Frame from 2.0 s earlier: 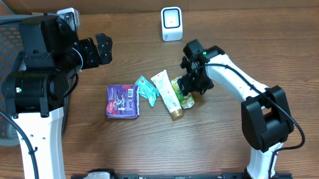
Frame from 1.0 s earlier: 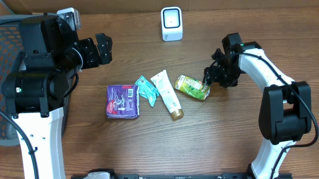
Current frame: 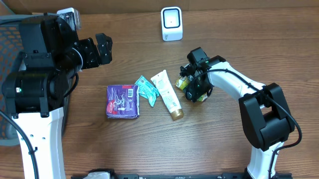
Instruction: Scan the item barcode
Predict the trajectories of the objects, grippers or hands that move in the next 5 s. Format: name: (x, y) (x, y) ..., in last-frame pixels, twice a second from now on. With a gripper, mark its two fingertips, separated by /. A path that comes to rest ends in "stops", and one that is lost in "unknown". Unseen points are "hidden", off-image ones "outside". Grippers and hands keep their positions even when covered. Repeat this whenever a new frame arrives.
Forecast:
green snack packet: (192, 90) (189, 99) (186, 101) (184, 102) (182, 102) (189, 96) (204, 91) (203, 93) (201, 97) stops
robot's right gripper: (190, 98)/(202, 87) (182, 97)/(192, 91) (190, 92)/(202, 92) (181, 107)/(193, 107) (180, 110)/(188, 110) (192, 101)/(193, 101) (210, 94)/(212, 93) (189, 105)/(201, 102) (178, 103)/(194, 100) (197, 80)/(218, 85) (195, 93)/(214, 101)

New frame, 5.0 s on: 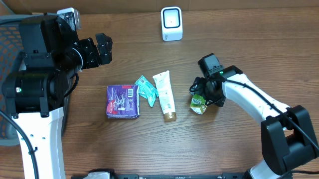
green snack packet: (201, 97) (198, 97) (196, 96) (196, 95) (196, 95) (193, 95) (204, 88) (189, 71) hidden hidden hidden
robot's right gripper: (195, 93)/(214, 101) (194, 99)/(206, 104) (194, 99)/(205, 102) (204, 80)/(220, 86) (197, 94)/(207, 100) (193, 97)/(196, 99) (205, 90)/(206, 90) (190, 72)/(190, 72) (189, 37)/(189, 37) (186, 8)/(187, 7) (173, 17)/(174, 16)

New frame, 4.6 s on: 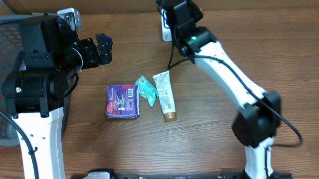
green snack packet: hidden hidden (168, 13) (192, 30) (239, 71) (260, 90) stops
robot's right gripper: (185, 8)/(186, 7) (172, 20)/(172, 20) (171, 22)/(171, 21) (183, 21)/(184, 20) (244, 77)/(245, 77) (247, 83)/(265, 95) (186, 76)/(203, 77) (170, 93)/(185, 93) (164, 107)/(172, 105) (166, 113)/(171, 111) (163, 103)/(167, 102)

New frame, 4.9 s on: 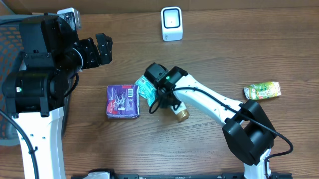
white tube with gold cap: (170, 98) (175, 93) (179, 87) (180, 85) (176, 88) (178, 88) (184, 87) (181, 87) (184, 86) (192, 87) (194, 90)
robot's right gripper: (169, 102)/(172, 101) (169, 115)/(176, 115) (210, 81)/(216, 82) (186, 83)/(196, 89) (166, 82)/(181, 93) (177, 85)/(188, 88) (186, 82)/(202, 84) (178, 91)/(187, 95) (179, 95)/(180, 95) (193, 100)/(193, 100) (190, 99)/(205, 94)

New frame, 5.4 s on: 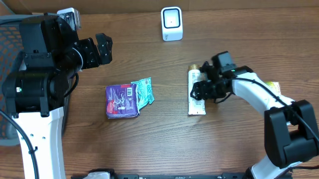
white tube with gold cap: (196, 90) (193, 90) (191, 90) (199, 70) (200, 66) (198, 42) hidden hidden (183, 14) (183, 18) (203, 22)
robot's right gripper: (192, 96)/(206, 94) (191, 95)/(201, 96) (191, 96)/(192, 96) (197, 75)/(198, 75) (197, 76)/(198, 75) (195, 48)/(195, 48) (196, 7)/(198, 7) (197, 11)/(197, 10) (187, 23)/(187, 22) (189, 22)/(189, 21) (178, 32)/(179, 31)

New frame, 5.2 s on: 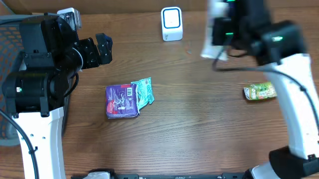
white tube with gold cap: (216, 24) (246, 79) (254, 82) stops
teal packet: (143, 92) (143, 92) (143, 92) (143, 92) (146, 92) (161, 87) (176, 82) (173, 81) (172, 84) (184, 63) (188, 55)
robot's right gripper: (207, 29)/(208, 29) (243, 79)/(244, 80) (236, 68)/(253, 81) (163, 84)/(175, 88) (148, 98)/(157, 101) (166, 99)/(167, 99) (180, 78)/(200, 81) (178, 81)/(186, 88) (182, 86)/(182, 86) (195, 65)/(195, 65) (205, 52)/(205, 52)

